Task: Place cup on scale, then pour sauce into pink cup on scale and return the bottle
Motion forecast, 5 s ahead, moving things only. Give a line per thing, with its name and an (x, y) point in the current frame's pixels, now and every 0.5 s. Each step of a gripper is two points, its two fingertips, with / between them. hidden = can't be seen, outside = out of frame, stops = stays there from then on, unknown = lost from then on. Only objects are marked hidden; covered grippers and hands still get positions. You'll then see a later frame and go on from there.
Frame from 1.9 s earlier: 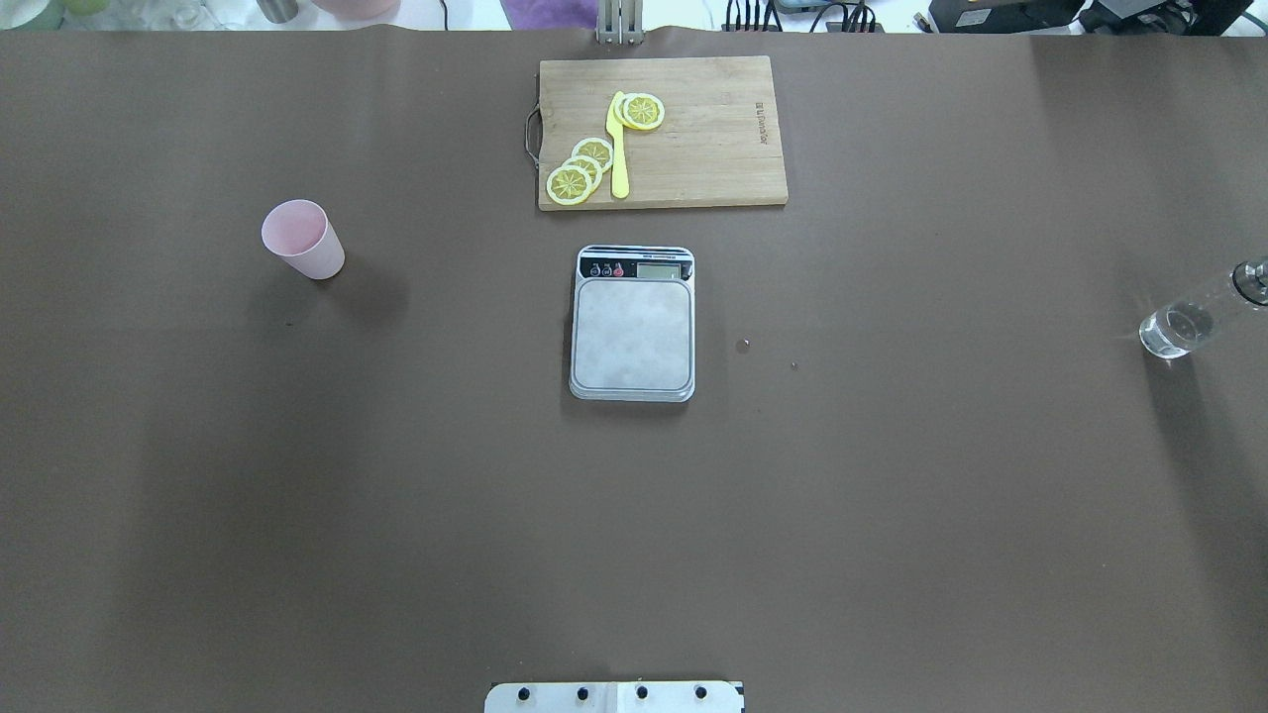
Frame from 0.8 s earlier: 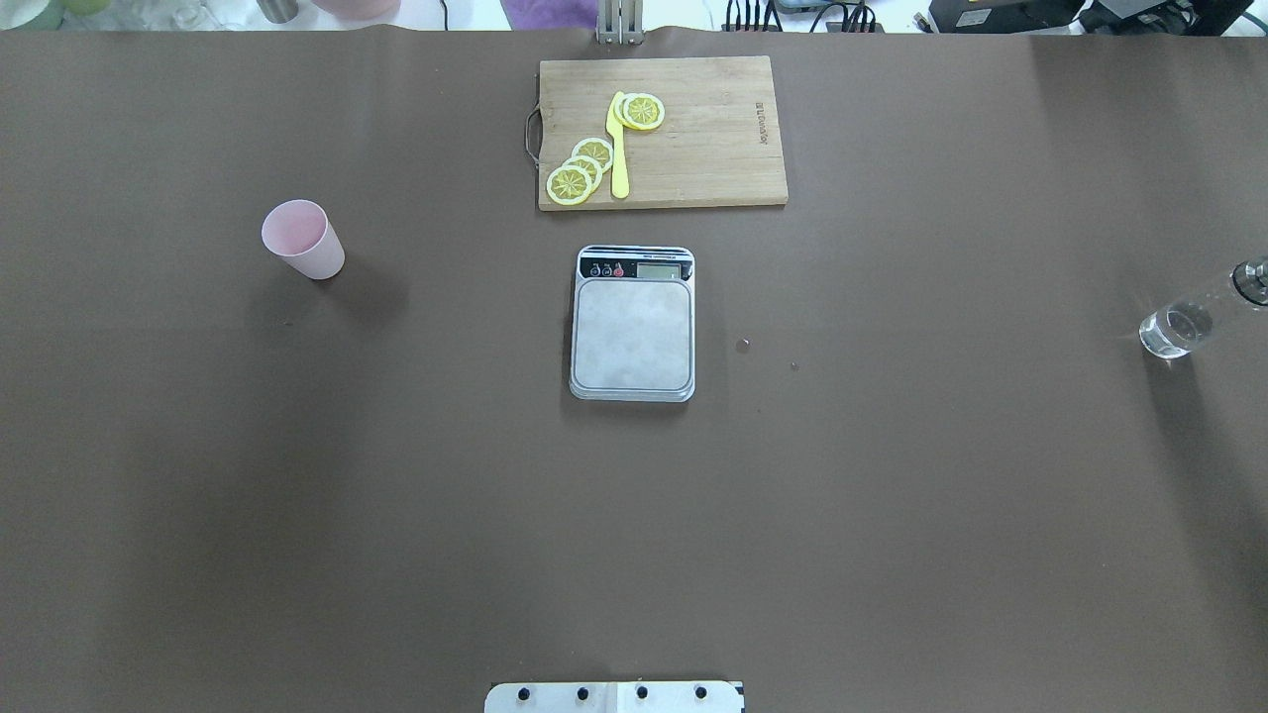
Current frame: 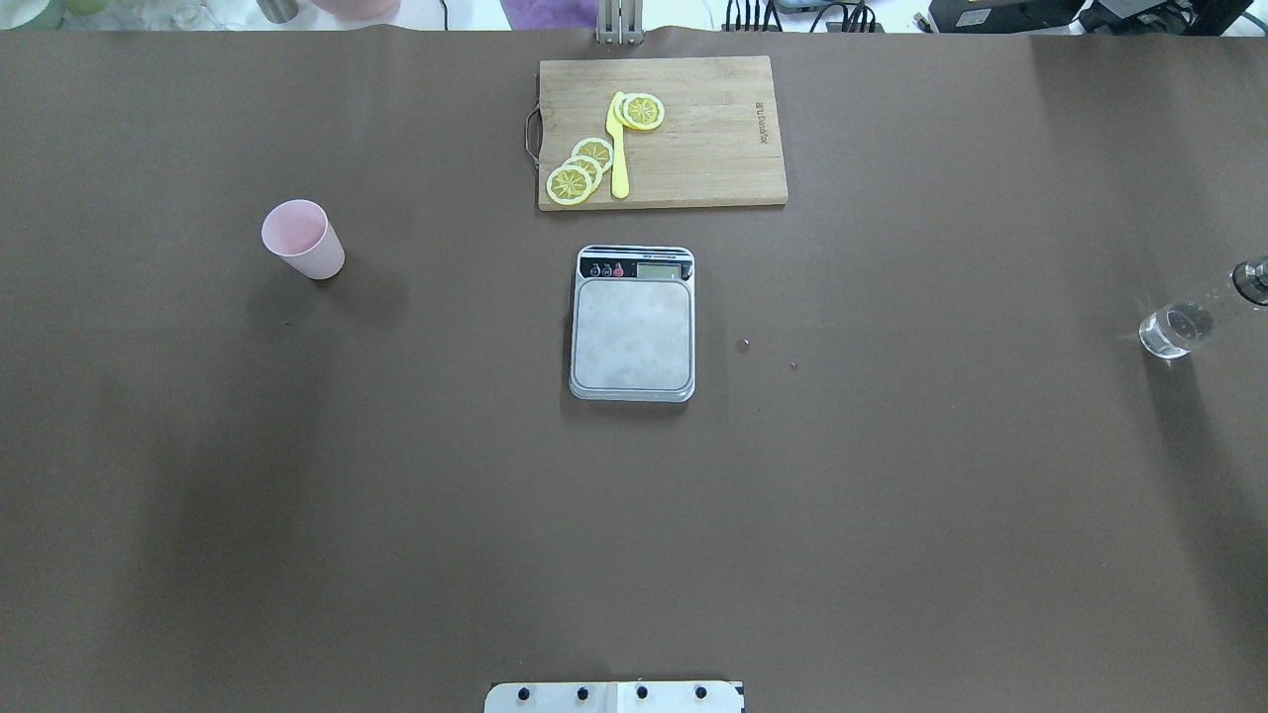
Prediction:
pink plastic cup: (303, 240) (303, 240) (303, 240) (303, 240) (303, 240) (303, 240) (303, 240) (304, 239) (313, 233) (355, 216) (464, 240)
robot's left gripper: outside outside (14, 155)/(80, 176) (141, 156)/(208, 170) (217, 164)/(276, 176) (234, 184)/(289, 197) (234, 195)/(284, 207) (260, 217)/(294, 226) (282, 222)/(284, 223) (313, 197)/(314, 198) (447, 233)/(449, 233)

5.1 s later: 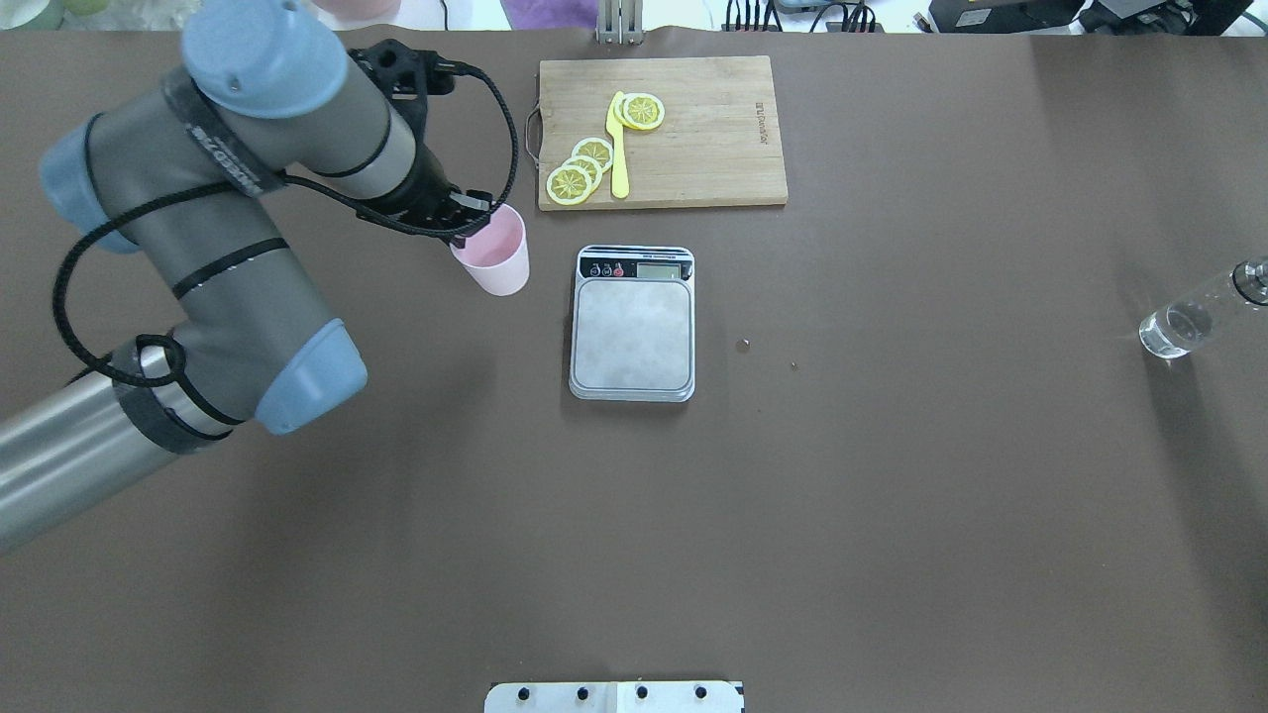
pink plastic cup: (491, 250) (604, 292) (636, 305) stops
robot's left gripper: (476, 245)/(478, 245) (588, 283)/(590, 283) (605, 295)/(607, 295) (606, 295)/(608, 296) (611, 294)/(614, 294) (585, 282)/(648, 285) (503, 227)/(585, 233) (276, 145)/(356, 173) outside/(69, 142) outside outside

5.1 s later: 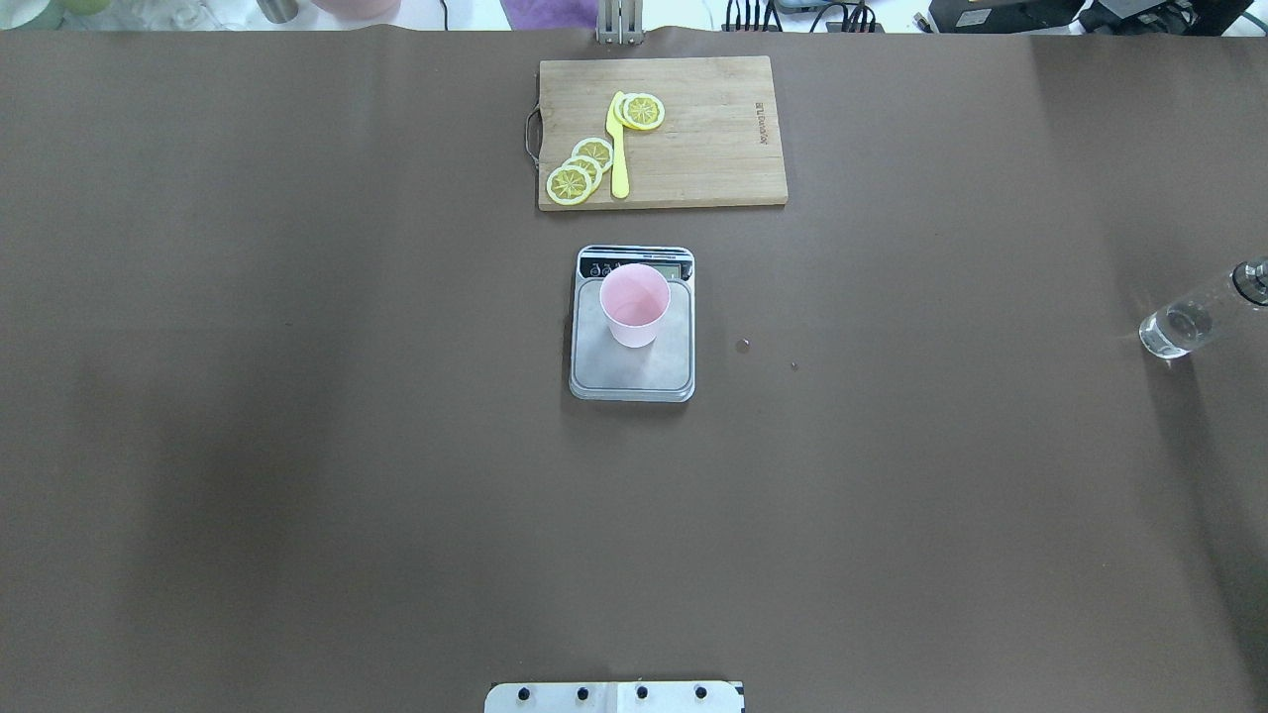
robot's right gripper: outside (1258, 371)/outside (1234, 375)/outside (1217, 379)/outside (1214, 382)/outside (1201, 383)/outside (1187, 369)/(1262, 359) (1166, 358)/(1240, 347) (1151, 356)/(1222, 343) (1148, 352)/(1218, 338) (1154, 344)/(1225, 332)

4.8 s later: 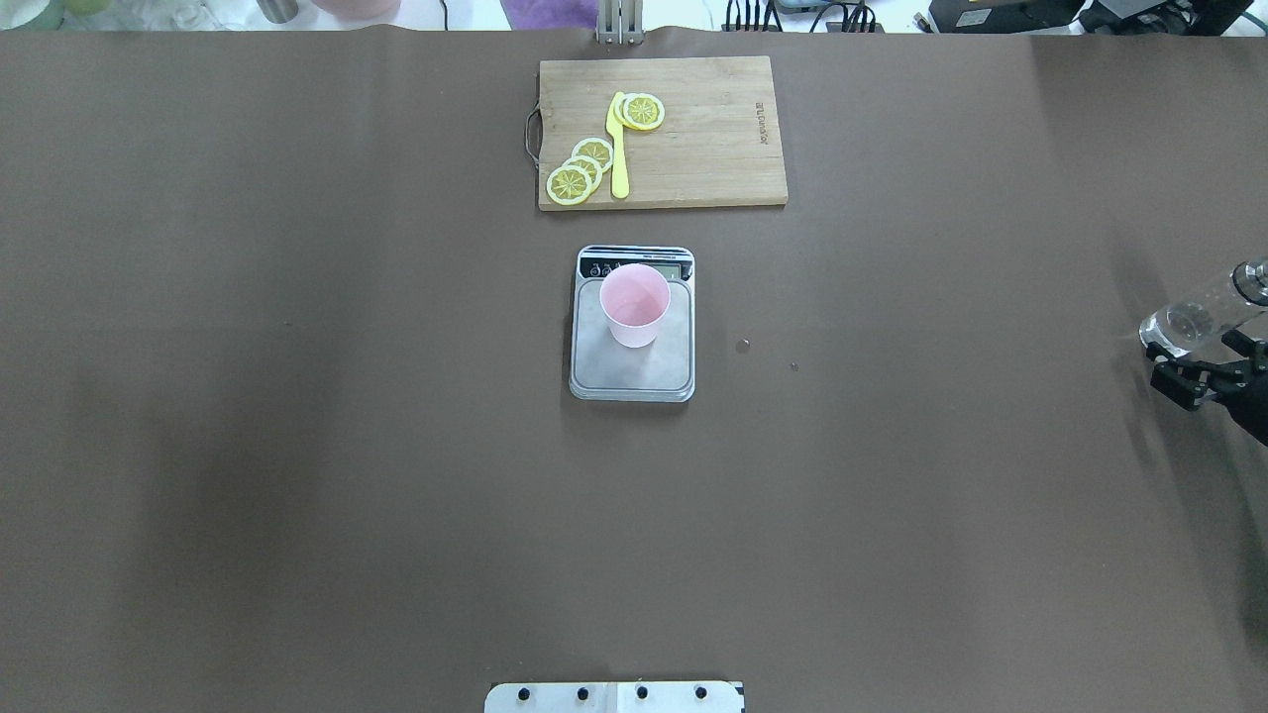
clear glass bottle with metal spout: (1209, 309) (1209, 309) (1209, 309) (1209, 309) (1207, 307) (1205, 304) (1194, 295) (1172, 279) (1138, 252) (1065, 206) (965, 200)
robot's right gripper: (1152, 347)/(1223, 334) (1157, 341)/(1228, 329) (1150, 330)/(1221, 318) (1147, 320)/(1216, 308) (1155, 316)/(1206, 307) (1156, 311)/(1207, 302) (1151, 306)/(1200, 297) (1114, 286)/(1164, 277) (1076, 258)/(1131, 249) (1012, 226)/(1070, 215) (926, 224)/(987, 209)

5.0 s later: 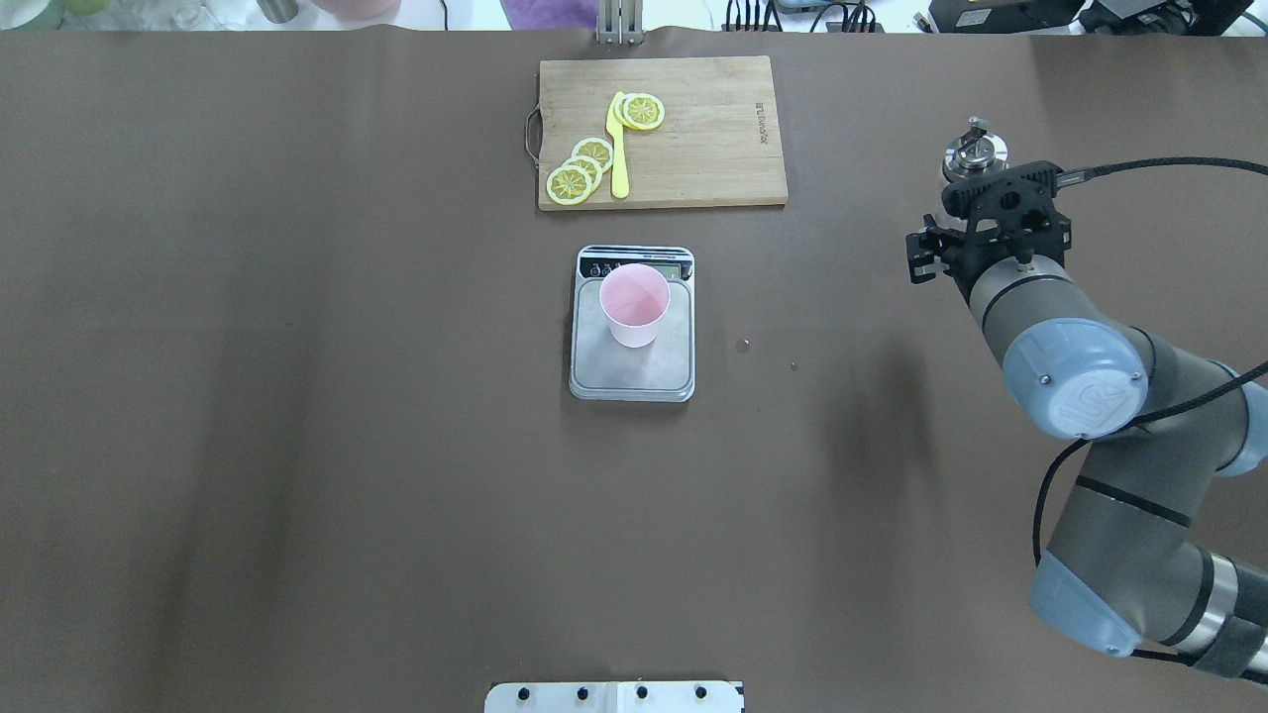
clear glass bottle with metal spout: (971, 198) (903, 227) (871, 253) (851, 272) (837, 278) (820, 275) (803, 272) (799, 270) (808, 271) (806, 277) (785, 280)
robot's right gripper: (932, 222)/(993, 207) (877, 247)/(937, 229) (858, 274)/(915, 254) (844, 293)/(898, 270) (839, 299)/(888, 273) (833, 295)/(874, 266) (822, 287)/(857, 256) (828, 284)/(858, 251) (836, 286)/(863, 251) (834, 292)/(859, 257) (813, 293)/(834, 258)

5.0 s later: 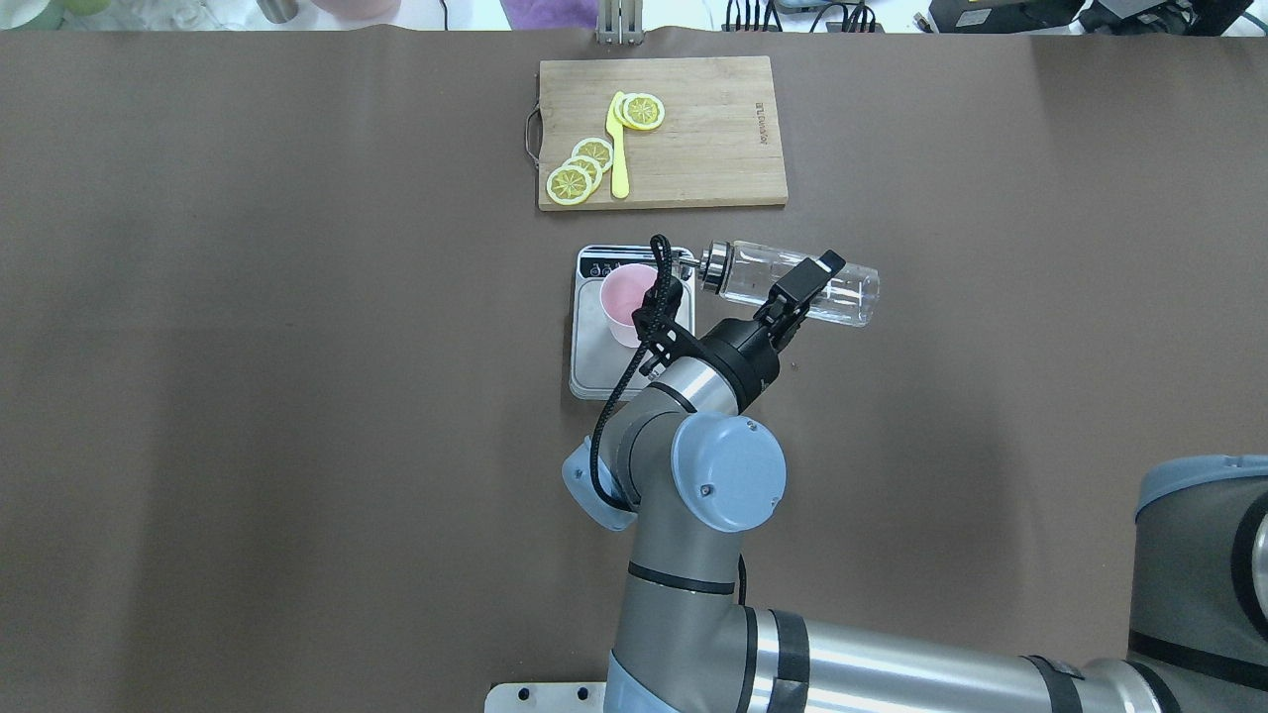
clear glass bottle with metal spout: (785, 279) (785, 283) (786, 282) (788, 278) (790, 274) (794, 271) (793, 270) (792, 269) (788, 269) (781, 271) (751, 268)
robot's right gripper: (814, 293)/(834, 258) (818, 295)/(836, 260) (824, 294)/(840, 258) (828, 291)/(843, 254) (831, 286)/(844, 248) (836, 283)/(848, 244) (835, 281)/(847, 241) (834, 280)/(847, 241) (827, 280)/(842, 242) (810, 283)/(829, 248) (779, 286)/(805, 251)

